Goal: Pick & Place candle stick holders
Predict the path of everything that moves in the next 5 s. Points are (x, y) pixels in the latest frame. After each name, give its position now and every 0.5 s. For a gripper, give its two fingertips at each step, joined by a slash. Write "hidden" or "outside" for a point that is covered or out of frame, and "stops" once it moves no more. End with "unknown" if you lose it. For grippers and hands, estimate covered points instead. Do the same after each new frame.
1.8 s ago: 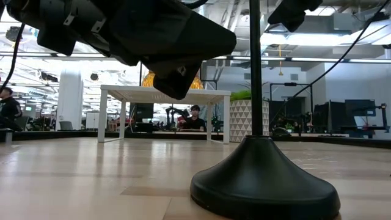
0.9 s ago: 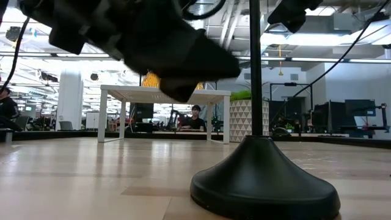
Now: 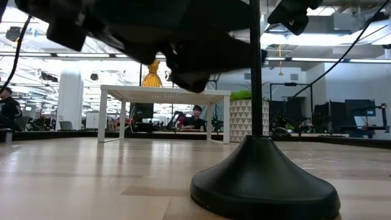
tall black candlestick holder: (260, 119) (261, 113) (265, 98) (225, 37) (196, 18) (183, 30) (178, 47) (176, 52) stops
robot's left gripper: (259, 6)/outside outside outside outside outside (185, 29)/(186, 29) (181, 49)/(182, 49) (184, 64)/(185, 64) (181, 64)/(182, 64) (178, 65)/(179, 65) (178, 66)/(178, 66)
robot's right gripper: (269, 22)/(269, 22) (269, 23)/(269, 23) (270, 23)/(270, 23) (274, 26)/(274, 26) (275, 28)/(275, 28) stops

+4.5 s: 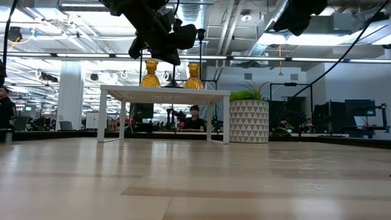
robot's left gripper: (178, 65)/(179, 65) (178, 66)/(178, 66) (177, 67)/(181, 66) (177, 67)/(182, 66) (174, 69)/(179, 68) (173, 72)/(177, 71) stops

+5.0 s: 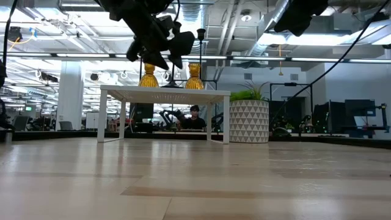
robot's left gripper: (171, 70)/(183, 68) (163, 66)/(176, 65) (164, 62)/(177, 61) (168, 54)/(182, 51) (172, 15)/(183, 6) outside outside outside outside outside (175, 1)/outside
robot's right gripper: (275, 30)/(275, 30) (275, 30)/(275, 30) (275, 30)/(275, 30) (275, 30)/(275, 30) (275, 30)/(275, 30) (272, 27)/(272, 27) (267, 20)/(267, 20) (264, 16)/(264, 16) stops

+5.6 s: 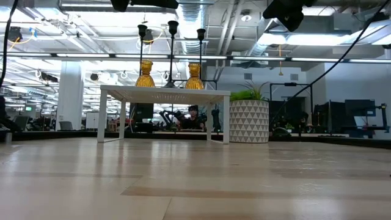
amber glass candle holder: (145, 74) (145, 74) (145, 74) (145, 74) (145, 74) (145, 74) (145, 74) (154, 74) stops
robot's left gripper: (176, 1)/outside (174, 10)/(181, 7) (161, 35)/(162, 35) (136, 58)/(136, 58) (130, 71)/(131, 71) (132, 74)/(133, 74) (138, 73)/(139, 73) (148, 84)/(148, 84) (153, 72)/(153, 72) (159, 57)/(159, 57) (141, 33)/(141, 33)
robot's right gripper: (264, 16)/(264, 16) (264, 16)/(264, 16) (269, 24)/(269, 24) (269, 23)/(269, 23) (269, 24)/(269, 24) (269, 23)/(269, 23) (269, 23)/(269, 23) (269, 24)/(269, 24) (269, 24)/(269, 24) (262, 16)/(262, 16) (210, 28)/(210, 28)

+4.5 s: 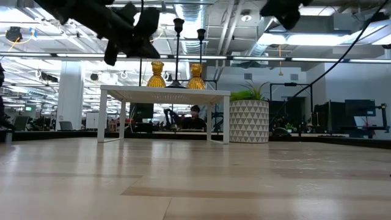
robot's left gripper: (159, 57)/(159, 57) (141, 33)/(141, 33) (139, 44)/(139, 44) (147, 56)/(147, 56) stops
robot's right gripper: (262, 16)/(262, 16) (210, 28)/(210, 28) (202, 53)/(202, 53) (197, 46)/(197, 46) (179, 59)/(179, 59) (171, 67)/(171, 67) (174, 68)/(174, 68) (175, 65)/(175, 65) (174, 68)/(174, 68) (176, 73)/(176, 73) (177, 72)/(177, 72)

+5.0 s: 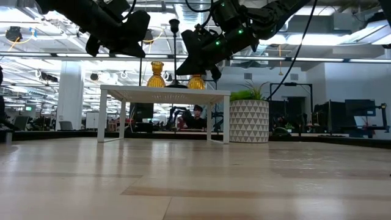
tall black candlestick holder: (175, 54) (176, 54) (176, 54) (165, 52) (162, 52) (162, 52) (162, 52) (164, 52) (166, 52) stops
robot's left gripper: (144, 56)/(144, 56) (144, 56)/(144, 56) (144, 56)/(144, 56) (145, 56)/(145, 55) (145, 55)/(145, 55) (145, 55)/(145, 55) (145, 55)/(145, 55) (148, 62)/(148, 62) (158, 71)/(158, 71) (166, 79)/(166, 79) (167, 79)/(167, 79)
robot's right gripper: (177, 72)/(177, 72) (177, 76)/(177, 76) (173, 69)/(173, 69) (159, 74)/(159, 74) (171, 79)/(171, 79) (170, 77)/(170, 77) (176, 57)/(176, 57) (189, 46)/(189, 46) (201, 36)/(201, 36) stops

